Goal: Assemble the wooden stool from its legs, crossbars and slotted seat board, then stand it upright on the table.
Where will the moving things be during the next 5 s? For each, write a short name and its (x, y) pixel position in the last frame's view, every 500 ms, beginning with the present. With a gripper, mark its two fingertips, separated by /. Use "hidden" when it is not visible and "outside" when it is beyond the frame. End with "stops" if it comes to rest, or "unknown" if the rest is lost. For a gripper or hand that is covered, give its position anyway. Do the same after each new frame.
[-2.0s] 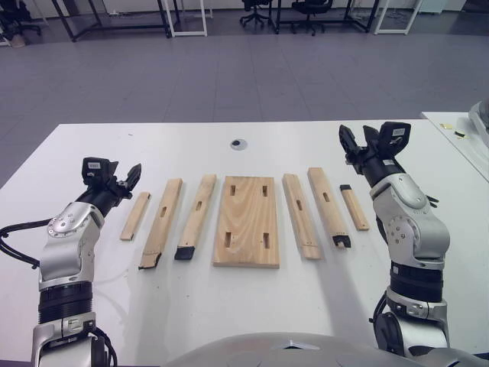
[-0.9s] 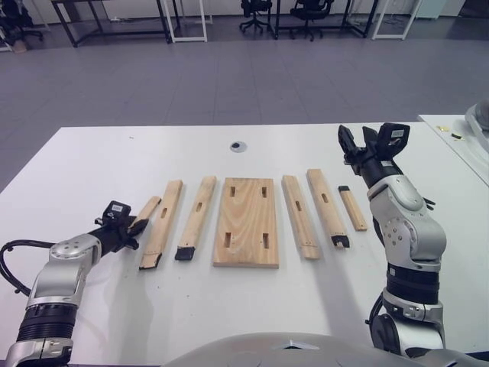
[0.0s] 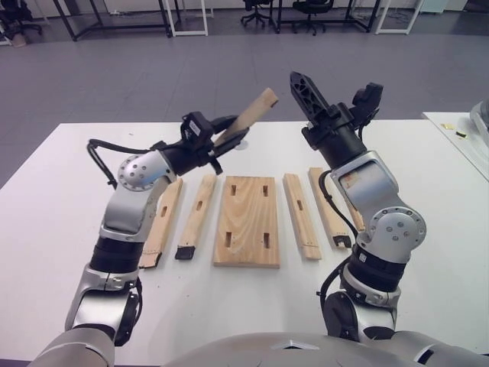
short wooden crossbar: (244, 119) (264, 128) (282, 140) (301, 152) (309, 181) (308, 186) (309, 188) (309, 190) (309, 191) (311, 190) (317, 181)
plain wooden leg: (302, 216) (302, 216) (302, 216) (302, 216) (302, 216) (302, 217) (303, 218) (304, 217) (305, 217) (306, 215) (309, 205)
left gripper: (238, 117)/(249, 128) (260, 122)/(270, 135) (228, 145)/(241, 157) (196, 169)/(211, 179) (184, 173)/(199, 181) (181, 172)/(195, 181) (180, 171)/(194, 180) (180, 171)/(194, 180) (180, 171)/(194, 180) (180, 171)/(195, 180) (184, 169)/(199, 177)
right gripper: (292, 73)/(300, 74) (287, 93)/(290, 98) (296, 111)/(305, 115) (306, 128)/(319, 131) (310, 158)/(322, 160) (309, 163)/(320, 165) (309, 168)/(321, 170) (305, 183)/(320, 182) (301, 198)/(319, 194) (299, 209)/(318, 204) (301, 206)/(320, 202)

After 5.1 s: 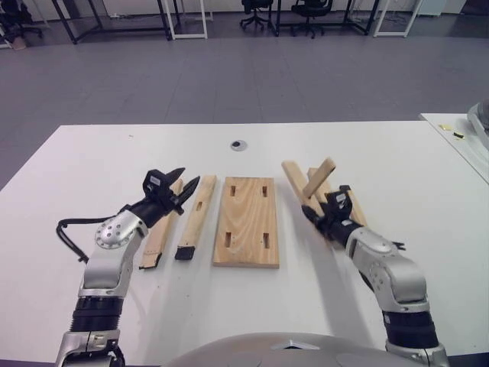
short wooden crossbar: (319, 179) (334, 86) (311, 109) (297, 128) (284, 133) (240, 113) (234, 152) (240, 179) (246, 205) (250, 222) (252, 224)
plain wooden leg: (309, 203) (280, 107) (262, 134) (252, 157) (245, 162) (205, 134) (191, 160) (196, 181) (202, 202) (206, 216) (208, 219)
left gripper: (185, 168)/(200, 177) (231, 105)/(235, 104) (240, 109)/(241, 102) (244, 120)/(243, 111) (233, 128)/(233, 124) (193, 106)/(195, 105) (190, 133)/(194, 146) (199, 157)/(200, 174) (207, 181)/(207, 202) (212, 201)/(211, 225) (210, 214)/(212, 240)
right gripper: (302, 206)/(321, 201) (279, 122)/(287, 126) (264, 150)/(274, 149) (256, 172)/(267, 168) (259, 185)/(269, 179) (266, 186)/(272, 181) (281, 184)/(288, 180) (290, 177)/(297, 173) (299, 169)/(306, 167) (304, 164)/(311, 162) (304, 162)/(311, 161)

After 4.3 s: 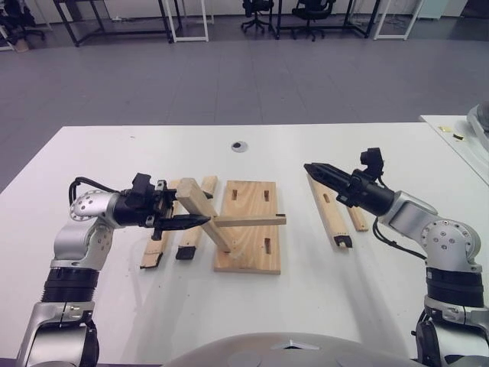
wooden leg with black-taped tip: (196, 216) (196, 216) (196, 216) (196, 216) (195, 217) (195, 182) (240, 105) (280, 95) (276, 107) (295, 114) (324, 189)
wooden leg with black-edged end: (161, 223) (161, 223) (161, 223) (161, 223) (161, 223) (154, 220) (148, 218) stops
left gripper: (212, 196)/(211, 219) (211, 209)/(212, 234) (209, 222)/(213, 249) (199, 222)/(209, 245) (189, 216)/(202, 232) (185, 185)/(199, 195) (217, 124)/(228, 135) (248, 116)/(256, 134) (241, 127)/(247, 143) (215, 135)/(222, 146) (172, 145)/(181, 150)
right gripper: (304, 165)/(312, 163) (304, 163)/(311, 162) (304, 160)/(310, 160) (305, 159)/(311, 160) (305, 158)/(311, 159) (305, 156)/(311, 157) (313, 83)/(309, 92) (314, 38)/(304, 53) (303, 63)/(300, 69) (312, 81)/(314, 80) (331, 170)/(330, 154)

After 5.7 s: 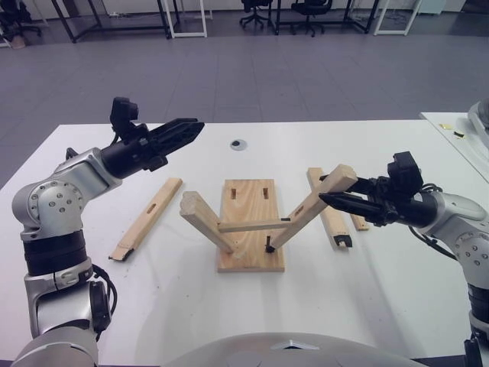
short wooden crossbar: (254, 226) (254, 223) (254, 220) (254, 218) (252, 217) (247, 217) (238, 222) (227, 225) (219, 228) (220, 234) (220, 239)
plain wooden leg: (208, 222) (208, 220) (209, 218) (209, 216) (207, 214) (202, 216) (192, 225) (180, 232) (171, 238) (171, 247) (170, 256)
wooden leg with black-taped tip: (311, 208) (310, 204) (310, 201) (309, 197) (305, 201) (300, 205) (292, 208) (279, 208) (270, 207) (268, 212) (265, 216)
slotted wooden seat board: (251, 225) (251, 223) (251, 222) (251, 220) (249, 219) (244, 220) (235, 225) (225, 228) (218, 231) (216, 236) (215, 240)
left gripper: (197, 119)/(205, 124) (197, 126)/(204, 130) (198, 132)/(204, 137) (198, 138)/(203, 144) (199, 141)/(204, 146) (200, 144)/(206, 150) (198, 146)/(205, 151) (187, 147)/(199, 150) (161, 147)/(181, 143) (163, 149)/(184, 145) (166, 152)/(186, 146)
right gripper: (319, 196)/(320, 178) (318, 192)/(318, 174) (318, 189)/(317, 170) (317, 186)/(315, 166) (312, 193)/(309, 173) (307, 202)/(303, 180) (300, 209)/(294, 186) (288, 207)/(280, 185) (278, 206)/(270, 185) (275, 211)/(265, 190) (272, 217)/(261, 195)

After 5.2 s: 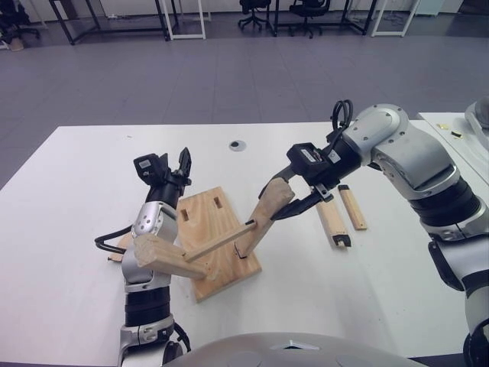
short wooden crossbar: (220, 242) (221, 242) (222, 242) (223, 241) (224, 241) (235, 227) (245, 212) (247, 210) (246, 209) (246, 207) (247, 205)
plain wooden leg: (170, 259) (171, 259) (172, 259) (173, 259) (175, 258) (196, 247) (217, 235) (220, 232) stops
wooden leg with black-taped tip: (264, 218) (265, 218) (266, 218) (267, 218) (268, 217) (270, 201) (272, 184) (272, 182) stops
slotted wooden seat board: (214, 242) (215, 242) (216, 242) (217, 241) (217, 241) (219, 234) (222, 227) stops
left gripper: (167, 153)/(186, 147) (166, 153)/(186, 147) (166, 154)/(185, 147) (165, 155)/(184, 149) (164, 157)/(183, 151) (164, 157)/(184, 151) (164, 158)/(185, 152) (166, 158)/(186, 152) (168, 156)/(188, 150) (167, 161)/(189, 159) (159, 177)/(189, 182)
right gripper: (270, 219)/(259, 197) (280, 202)/(271, 175) (290, 185)/(284, 153) (284, 190)/(283, 154) (269, 209)/(274, 171) (259, 199)/(267, 159) (249, 189)/(261, 147) (251, 195)/(258, 155) (249, 194)/(255, 154) (249, 178)/(260, 140) (266, 163)/(279, 134)

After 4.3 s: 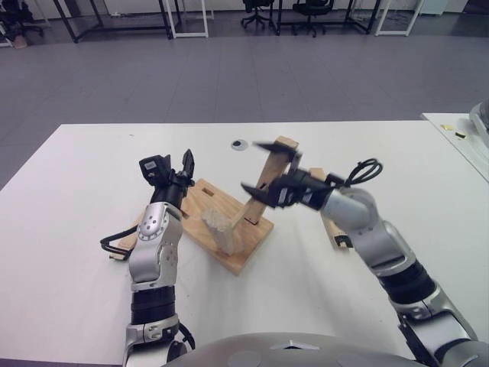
short wooden crossbar: (246, 208) (247, 206) (248, 204) (246, 206) (236, 215) (224, 226) (219, 230) (219, 230) (212, 229) (259, 172) (254, 171)
plain wooden leg: (219, 232) (222, 230) (224, 228) (220, 230) (206, 238) (189, 249) (182, 254) (181, 254) (175, 251) (275, 188) (274, 187)
wooden leg with black-taped tip: (270, 180) (270, 179) (270, 177) (268, 179) (262, 186) (253, 195) (250, 199) (250, 199) (242, 197) (250, 148) (244, 147)
slotted wooden seat board: (220, 226) (219, 225) (219, 224) (217, 225) (212, 231) (205, 238) (202, 241) (202, 240) (195, 242) (225, 219) (222, 219)
left gripper: (170, 154)/(189, 149) (162, 171)/(189, 173) (155, 187)/(189, 196) (136, 194)/(172, 207) (141, 214)/(176, 230) (164, 246)/(200, 264) (149, 201)/(186, 214) (119, 120)/(155, 126) (121, 106)/(156, 112) (144, 122)/(173, 130) (182, 180)/(185, 200)
right gripper: (241, 184)/(253, 143) (259, 169)/(271, 137) (277, 154)/(290, 130) (284, 149)/(296, 128) (278, 156)/(289, 135) (265, 169)/(275, 145) (262, 165)/(275, 145) (262, 158)/(280, 143) (244, 180)/(264, 164) (315, 96)/(347, 89) (324, 109)/(357, 108)

